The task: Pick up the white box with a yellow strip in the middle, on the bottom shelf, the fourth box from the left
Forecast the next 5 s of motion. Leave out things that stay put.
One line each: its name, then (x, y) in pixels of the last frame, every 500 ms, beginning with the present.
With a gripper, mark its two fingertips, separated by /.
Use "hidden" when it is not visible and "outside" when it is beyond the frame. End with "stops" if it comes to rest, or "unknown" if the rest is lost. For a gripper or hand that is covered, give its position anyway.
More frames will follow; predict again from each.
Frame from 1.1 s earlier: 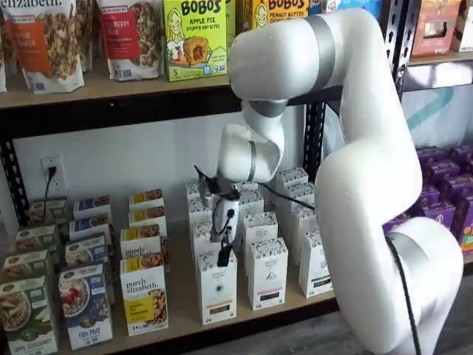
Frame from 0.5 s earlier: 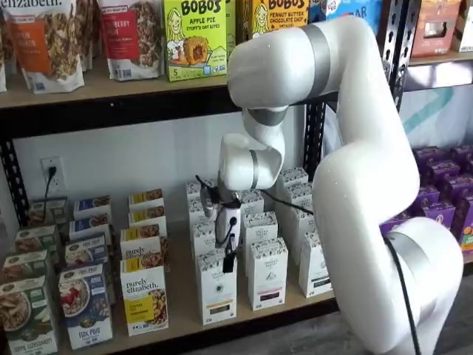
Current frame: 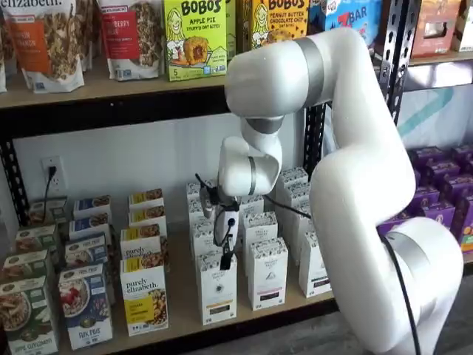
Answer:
gripper: (225, 266)/(219, 243) (227, 266)/(220, 243) (230, 267)/(223, 245) (229, 272)/(222, 250) (228, 276)/(221, 254) (227, 276)/(222, 257) (227, 276)/(222, 258) (227, 276)/(222, 258) (226, 275)/(222, 263) (227, 276)/(223, 263) (229, 281)/(225, 268)

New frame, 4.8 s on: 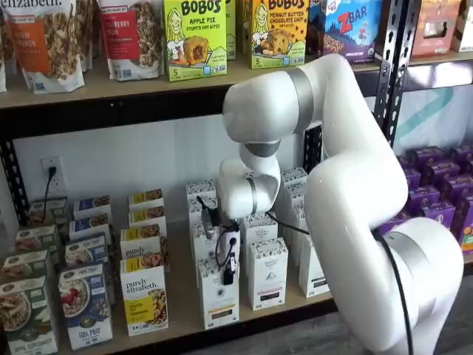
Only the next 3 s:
white box with yellow strip: (220, 292) (224, 298) (228, 305) (234, 307) (235, 300) (234, 291) (234, 286)
gripper: (228, 279)/(224, 265) (233, 284)/(229, 270) (237, 291)/(233, 276) (243, 291)/(238, 276) (248, 286)/(242, 271) (245, 273)/(240, 258) (243, 257)/(238, 243)

